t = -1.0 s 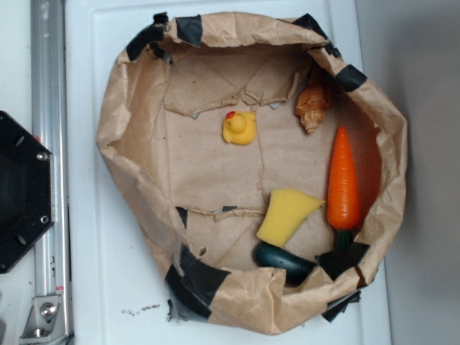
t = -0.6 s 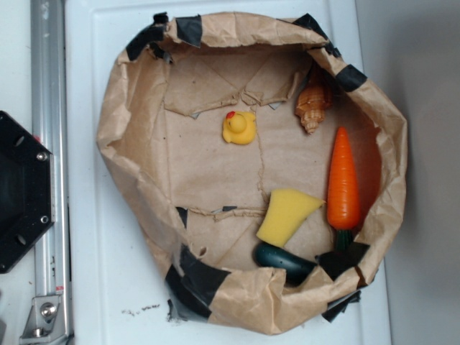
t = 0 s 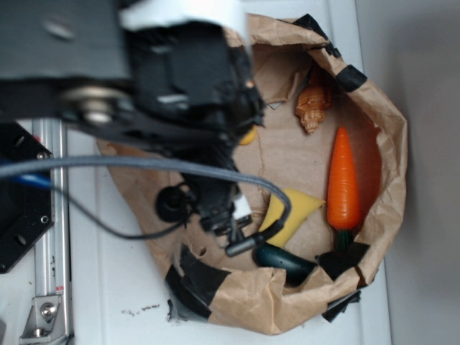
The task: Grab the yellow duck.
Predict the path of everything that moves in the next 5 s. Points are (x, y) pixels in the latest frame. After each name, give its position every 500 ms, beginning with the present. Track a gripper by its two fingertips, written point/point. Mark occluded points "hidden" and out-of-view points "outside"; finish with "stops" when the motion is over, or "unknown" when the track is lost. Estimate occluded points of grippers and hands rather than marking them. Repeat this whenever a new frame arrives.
yellow rubber duck: (239, 127) hidden (239, 127) (239, 127) (239, 127) hidden hidden (239, 127) (239, 127) (230, 126) (221, 124)
black robot gripper: (236, 206)/(216, 93) (242, 188)/(224, 91) (231, 162)/(214, 82) (232, 155)/(214, 80) (240, 159)/(220, 83) (253, 167)/(233, 91) (254, 167)/(236, 93) (244, 158)/(226, 85) (249, 149)/(231, 78) (257, 148)/(241, 77) (266, 147)/(251, 77)

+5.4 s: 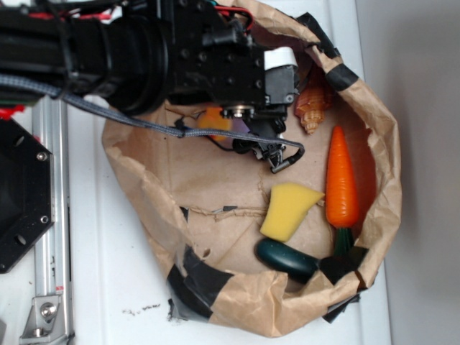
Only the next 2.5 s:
yellow rubber duck: (214, 123) (216, 123) (217, 124) hidden hidden (244, 137)
black robot gripper: (273, 146)/(259, 76) (257, 154)/(243, 85) (243, 156)/(230, 91) (234, 151)/(221, 97) (227, 144)/(219, 114) (249, 156)/(239, 119)

